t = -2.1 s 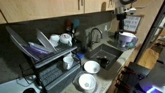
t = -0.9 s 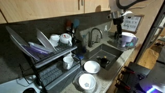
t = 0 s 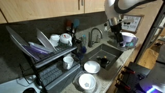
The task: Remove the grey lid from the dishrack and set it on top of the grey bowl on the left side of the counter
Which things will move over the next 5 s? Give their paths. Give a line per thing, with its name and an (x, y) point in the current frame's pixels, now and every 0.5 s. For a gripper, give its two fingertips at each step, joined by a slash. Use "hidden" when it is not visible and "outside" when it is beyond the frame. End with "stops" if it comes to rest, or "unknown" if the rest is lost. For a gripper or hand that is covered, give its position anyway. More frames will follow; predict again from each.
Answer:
gripper: (118, 43)/(121, 46) (118, 43)/(121, 46) (115, 46)/(118, 49) (105, 51)/(106, 55) (104, 52)/(105, 56) (95, 50)/(93, 53) (88, 44)/(84, 45) (85, 40)/(80, 39) (83, 42)/(76, 42) (79, 41)/(72, 40) (78, 41)/(72, 40)

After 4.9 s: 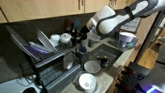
grey round lid: (74, 41) (74, 41) (74, 41) (74, 41) (75, 41) (75, 39) (76, 38) (80, 44) (85, 62) (94, 83) (106, 92)
gripper: (78, 41)/(72, 40) (77, 41)/(73, 41) (75, 41)/(74, 41) (75, 41)/(75, 41) (77, 41)/(76, 41) (78, 38)/(77, 38) (79, 35)/(77, 35) (83, 42)/(82, 42) (89, 57)/(88, 58) (99, 78)/(99, 79) (113, 92)/outside

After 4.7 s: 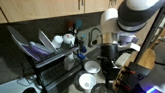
grey round lid: (103, 92) (108, 92) hidden hidden hidden hidden hidden hidden hidden hidden hidden
gripper: (107, 87)/(108, 88) (112, 92)/outside outside outside outside outside outside outside outside outside outside

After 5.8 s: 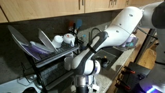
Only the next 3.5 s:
gripper: outside outside outside outside outside outside (125, 87)/outside (122, 72)/(131, 87)

